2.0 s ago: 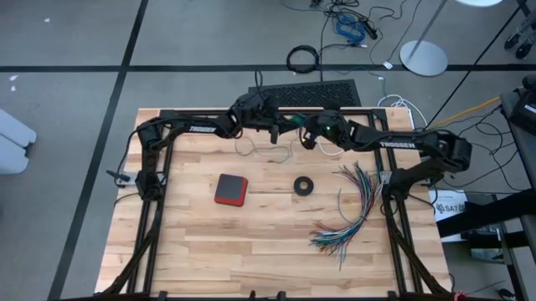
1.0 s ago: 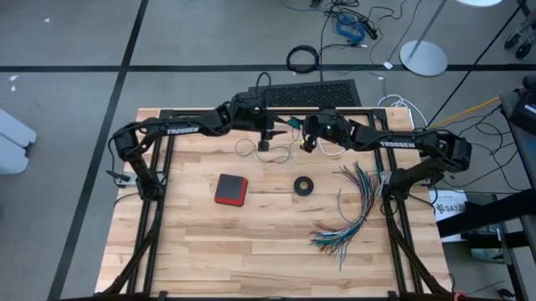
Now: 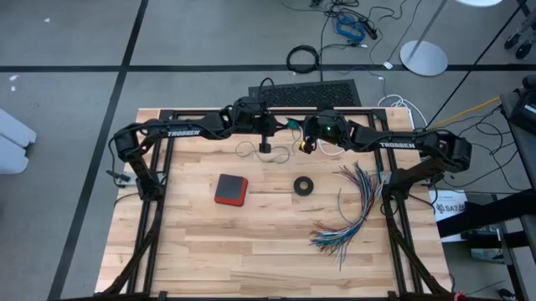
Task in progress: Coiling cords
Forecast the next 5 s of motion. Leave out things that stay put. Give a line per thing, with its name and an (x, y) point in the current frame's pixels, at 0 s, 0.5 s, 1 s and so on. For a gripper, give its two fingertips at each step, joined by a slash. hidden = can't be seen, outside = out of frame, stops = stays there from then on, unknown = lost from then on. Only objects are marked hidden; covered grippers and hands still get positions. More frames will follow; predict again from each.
green wire spool: (293, 125) (289, 124) (283, 124) (278, 128) (274, 133) (271, 138) (269, 142) stops
thin green wire: (270, 150) (270, 150) (268, 150) (266, 151) (264, 151) (263, 153) (264, 158) (264, 163) (264, 165) stops
robot's left gripper: (286, 126)/(286, 126) (282, 126)/(282, 126) (274, 125)/(274, 125) (273, 129)/(273, 129) (268, 134)/(268, 134) (260, 138)/(260, 138) (254, 146)/(254, 146) (256, 144)/(256, 144) stops
robot's right gripper: (297, 123)/(297, 123) (297, 125)/(298, 123) (303, 128)/(306, 121) (303, 128)/(306, 121) (302, 128)/(305, 121) (302, 128)/(305, 121) (302, 128)/(305, 121) (294, 140)/(296, 133) (291, 172)/(288, 165) (279, 175)/(275, 169) (275, 179)/(271, 173)

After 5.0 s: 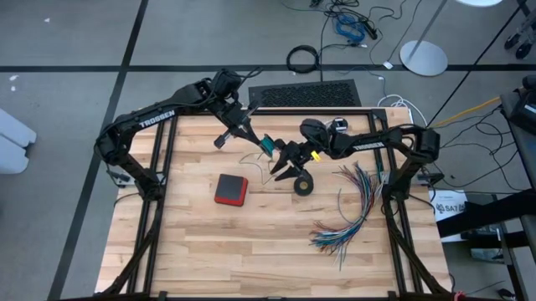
green wire spool: (268, 145) (269, 150) (268, 163) (270, 164) (270, 161) (270, 154) (270, 142) (268, 135) (269, 130) (273, 127) (276, 127)
thin green wire: (260, 166) (260, 165) (270, 161) (268, 153) (268, 152) (268, 151) (267, 150) (267, 150) (267, 149) stops
robot's left gripper: (258, 142)/(258, 142) (258, 146)/(258, 146) (258, 159)/(258, 159) (260, 162)/(260, 162) (261, 160)/(261, 160) (261, 155)/(261, 155) (264, 141)/(264, 141) (262, 133)/(262, 133) (262, 130)/(262, 130) (265, 128)/(265, 128) (269, 126)/(269, 126)
robot's right gripper: (275, 179)/(271, 173) (273, 175)/(273, 175) (267, 154)/(267, 154) (264, 141)/(264, 141) (264, 135)/(264, 135) (267, 132)/(267, 132) (274, 132)/(274, 132) (276, 133)/(276, 133) (280, 131)/(280, 131) (284, 134)/(284, 133) (290, 132)/(291, 129)

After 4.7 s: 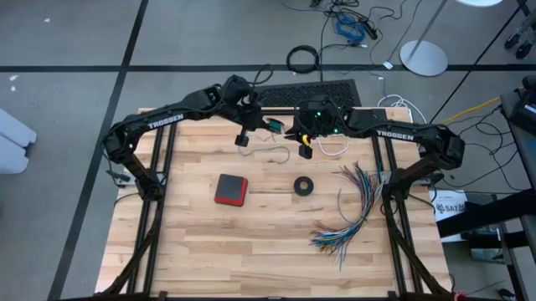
green wire spool: (275, 126) (277, 127) (279, 129) (279, 130) (279, 132) (280, 133) (281, 132) (282, 133) (283, 136) (279, 137) (274, 140)
thin green wire: (269, 148) (271, 147) (275, 148) (278, 154) (279, 157) (279, 157) (278, 158) (278, 158) (277, 159) (276, 159) (272, 161)
robot's left gripper: (268, 127)/(268, 127) (269, 125)/(269, 125) (270, 129)/(270, 129) (270, 131)/(270, 131) (270, 132)/(270, 132) (271, 136)/(271, 136) (277, 129)/(276, 131) (279, 128)/(279, 130) (281, 133)/(281, 133) (273, 136)/(273, 136) (265, 140)/(265, 140)
robot's right gripper: (285, 136)/(285, 134) (295, 129)/(296, 126) (291, 127)/(291, 124) (286, 130)/(287, 126) (282, 135)/(282, 129) (282, 135)/(282, 133) (281, 135)/(281, 134) (280, 136)/(280, 134) (280, 136)/(280, 134) (286, 136)/(286, 131) (297, 146)/(296, 142)

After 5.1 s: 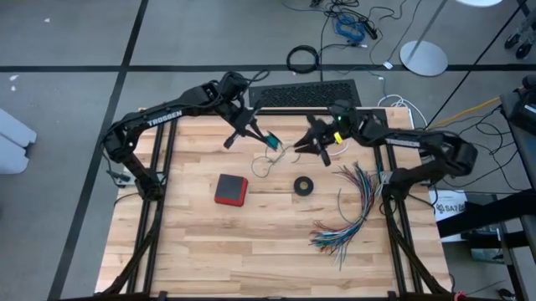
green wire spool: (273, 141) (273, 142) (273, 143) (274, 143) (271, 147) (270, 157) (273, 161) (274, 158) (275, 150) (279, 137) (282, 127)
thin green wire: (271, 161) (270, 162) (269, 163) (269, 163) (267, 164) (267, 159) (278, 153) (285, 151) (288, 150) (297, 150) (302, 152)
robot's left gripper: (265, 140)/(265, 140) (265, 141)/(265, 141) (265, 140)/(265, 140) (265, 140)/(265, 140) (263, 142)/(263, 142) (263, 155)/(263, 155) (265, 158)/(265, 158) (267, 158)/(267, 158) (269, 148)/(269, 148) (273, 136)/(273, 136) (278, 128)/(278, 128)
robot's right gripper: (296, 149)/(295, 145) (283, 162)/(281, 158) (278, 166)/(276, 163) (277, 170)/(275, 167) (276, 168)/(276, 168) (267, 150)/(267, 150) (268, 133)/(268, 133) (267, 132)/(267, 132) (276, 134)/(276, 134) (287, 135)/(287, 135) (288, 132)/(288, 132)

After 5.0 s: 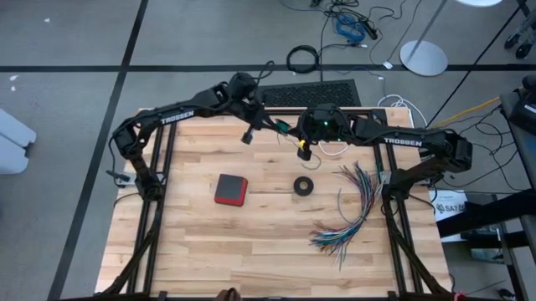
green wire spool: (282, 127) (280, 127) (276, 130) (272, 132) (268, 135) (268, 134) (269, 134) (269, 138) (274, 148) (280, 160) (279, 147)
thin green wire: (302, 152) (303, 152) (301, 155) (298, 157) (296, 160) (295, 160) (295, 160) (294, 161) (294, 158) (294, 154) (297, 152)
robot's left gripper: (278, 128)/(278, 128) (274, 128)/(274, 128) (265, 131)/(265, 131) (259, 132)/(259, 132) (259, 133)/(259, 133) (260, 132)/(260, 132) (260, 132)/(260, 132) (260, 134)/(260, 134) (264, 153)/(264, 153) (272, 156)/(272, 156) (274, 145)/(274, 145)
robot's right gripper: (288, 132)/(288, 132) (288, 141)/(289, 138) (291, 153)/(290, 150) (298, 158)/(297, 155) (297, 159)/(296, 158) (292, 159)/(291, 156) (291, 163)/(289, 158) (290, 160)/(290, 160) (276, 149)/(276, 149) (275, 132)/(275, 132) (275, 130)/(275, 130)

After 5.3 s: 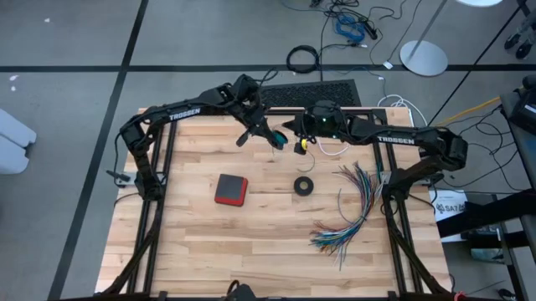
green wire spool: (279, 140) (281, 131) (280, 130) (280, 129) (281, 127) (279, 126) (270, 131) (267, 136) (267, 138) (267, 141) (267, 143)
thin green wire: (298, 150) (303, 151) (304, 150) (301, 148) (299, 145) (293, 145) (282, 155) (273, 161) (272, 164) (272, 166) (273, 169)
robot's left gripper: (274, 139)/(274, 139) (277, 130)/(277, 130) (275, 130)/(275, 130) (276, 134)/(276, 134) (276, 128)/(276, 128) (275, 126)/(275, 126) (260, 129)/(260, 129) (258, 133)/(258, 133) (258, 135)/(258, 135) stops
robot's right gripper: (282, 125)/(282, 125) (286, 129)/(286, 129) (290, 127)/(290, 127) (289, 123)/(289, 123) (288, 130)/(288, 130) (285, 137)/(285, 137) (284, 151)/(284, 150) (284, 154)/(283, 152) (276, 168)/(273, 162) (272, 171)/(269, 165) (268, 173)/(265, 167)

